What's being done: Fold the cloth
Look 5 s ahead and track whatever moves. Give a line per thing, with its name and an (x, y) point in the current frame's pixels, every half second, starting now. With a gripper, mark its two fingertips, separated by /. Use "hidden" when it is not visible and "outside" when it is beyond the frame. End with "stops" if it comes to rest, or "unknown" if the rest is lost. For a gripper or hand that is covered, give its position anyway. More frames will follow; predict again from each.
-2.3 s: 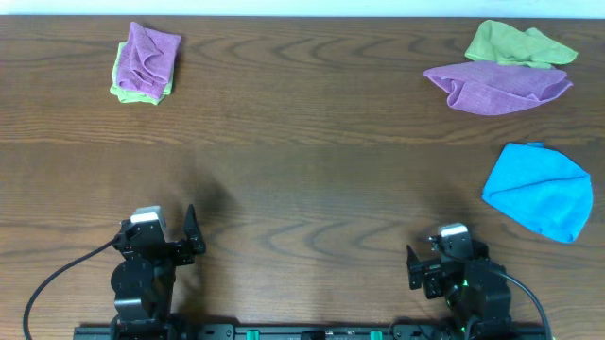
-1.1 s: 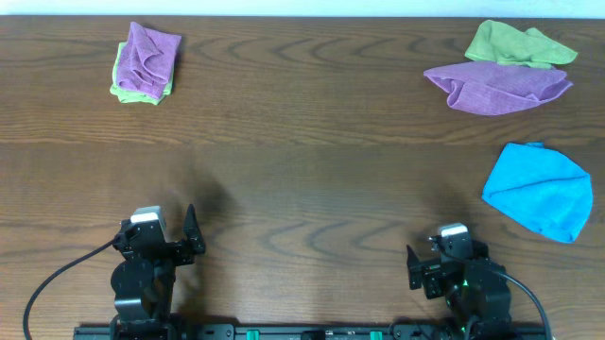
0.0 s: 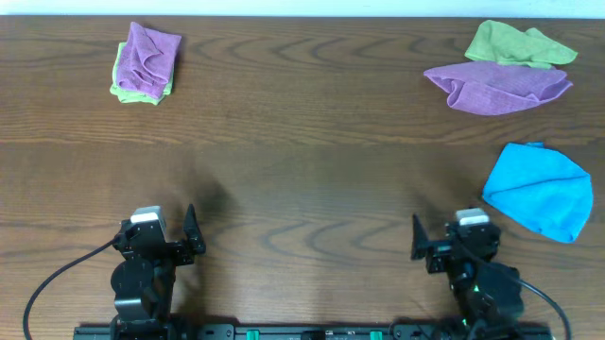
blue cloth: (539, 190) (539, 190) (539, 190) (539, 190) (539, 190) (539, 190) (539, 190) (539, 190) (538, 189) (520, 178) (397, 98)
robot's right gripper: (417, 214)/(468, 207) (489, 191)/(539, 218) (523, 176)/(567, 209) (480, 184)/(515, 207) (495, 192)/(523, 208) (495, 195)/(516, 207) (490, 193)/(513, 205) (497, 194)/(509, 201) (509, 188)/(509, 188) (499, 137)/(499, 137) (372, 49)/(372, 49)

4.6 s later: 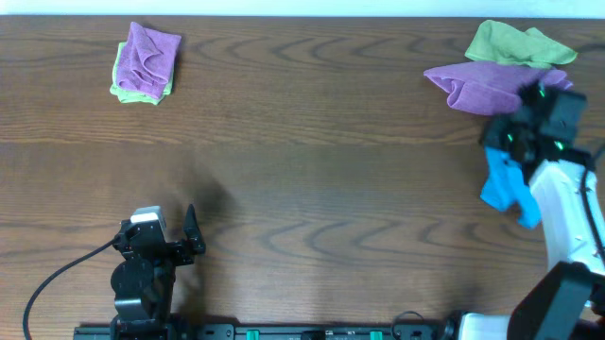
blue cloth: (518, 177) (381, 103) (278, 136) (278, 136) (278, 136) (278, 136) (278, 136) (278, 136) (282, 135) (309, 124) (316, 121)
robot's right gripper: (491, 121)/(491, 121) (364, 42)/(364, 42) (398, 81)/(450, 81) (282, 135)/(308, 111) (254, 170)/(267, 142) (251, 167)/(261, 144) (252, 171)/(259, 152) (254, 161)/(254, 161) (280, 94)/(280, 94) (387, 40)/(430, 37) (409, 49)/(409, 49)

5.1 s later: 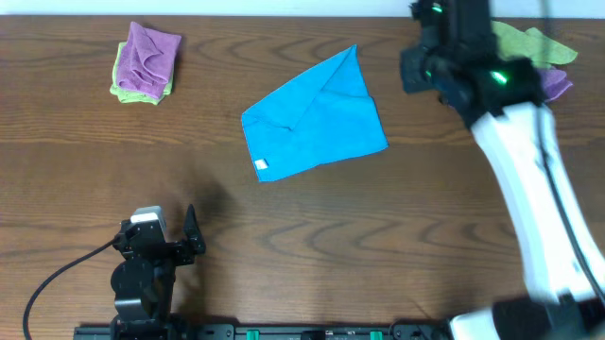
blue cloth: (316, 121) (316, 121) (316, 121) (320, 128) (340, 155) stops
robot's left gripper: (143, 214)/(191, 208) (143, 214)/(191, 208) (143, 214)/(191, 208) (156, 213)/(201, 208) (187, 214)/(222, 211) (203, 188)/(233, 208) (210, 193)/(235, 210) (203, 146)/(245, 144) (268, 142)/(299, 168) (297, 149)/(318, 173) (303, 150)/(315, 164)
robot's right gripper: (419, 59)/(419, 59) (385, 138)/(385, 138) (352, 132)/(352, 132) (356, 150)/(356, 150) (375, 187)/(375, 187) (417, 144)/(417, 144) (429, 179)/(429, 179) (446, 154)/(446, 154) (458, 178)/(458, 178) (458, 184)/(458, 184) (461, 188)/(461, 188)

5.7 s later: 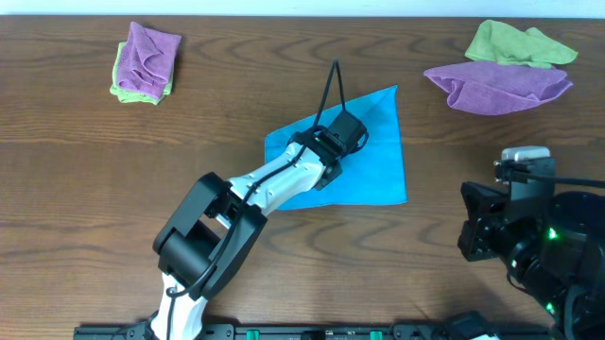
blue cloth: (341, 157) (341, 157) (340, 153) (337, 147) stops
robot's left gripper: (306, 157)/(314, 167) (303, 159)/(306, 164) (296, 145)/(296, 145) (272, 95)/(275, 98) (234, 122)/(272, 134) (232, 140)/(272, 149) (255, 187)/(284, 182) (259, 205)/(286, 197) (265, 205)/(291, 196) (267, 205)/(281, 200) (272, 198)/(272, 198)
robot's right gripper: (463, 187)/(463, 187) (463, 186)/(463, 186) (463, 185)/(463, 185) (464, 185)/(464, 185) (443, 168)/(445, 167) (460, 146)/(487, 148) (422, 173)/(434, 179) (407, 178)/(419, 183) (402, 187)/(412, 194) (394, 191)/(398, 193) (396, 194)/(396, 194)

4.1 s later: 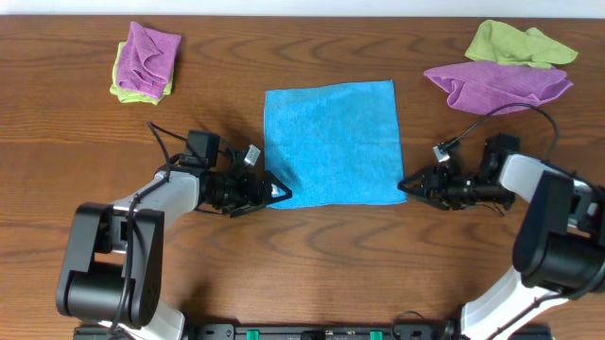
robot's left gripper: (266, 205)/(291, 196) (269, 204)/(277, 201) (272, 198)/(273, 198) (277, 178)/(278, 177) (278, 178)/(279, 177) (279, 178)/(279, 177) (279, 178)/(279, 177) (279, 176)/(280, 176) (268, 167)/(268, 167) (250, 188)/(250, 187) (255, 204)/(274, 197)
robot's right gripper: (399, 186)/(408, 193) (396, 193)/(397, 194) (395, 195)/(397, 196) (392, 202)/(402, 212) (389, 193)/(400, 206) (395, 186)/(407, 199) (395, 189)/(401, 195) (398, 194)/(398, 194) (418, 172)/(418, 172) (400, 166)/(400, 166) (401, 166)/(401, 166)

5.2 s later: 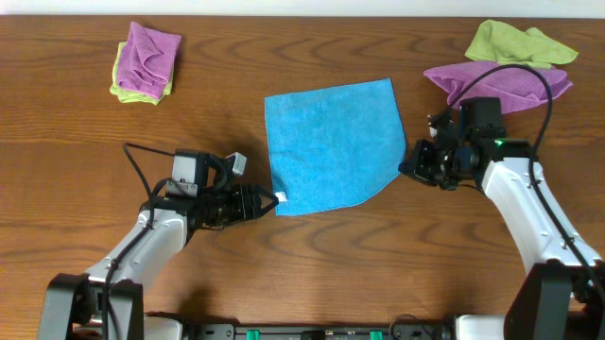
robot's left gripper: (258, 207)/(277, 201) (265, 211)/(281, 206) (279, 215)/(290, 211) (281, 216)/(291, 211) (291, 217)/(305, 213) (293, 215)/(306, 209) (301, 225)/(315, 214) (286, 199)/(299, 189) (281, 195)/(293, 186) (275, 186)/(289, 178) (285, 206)/(299, 199)

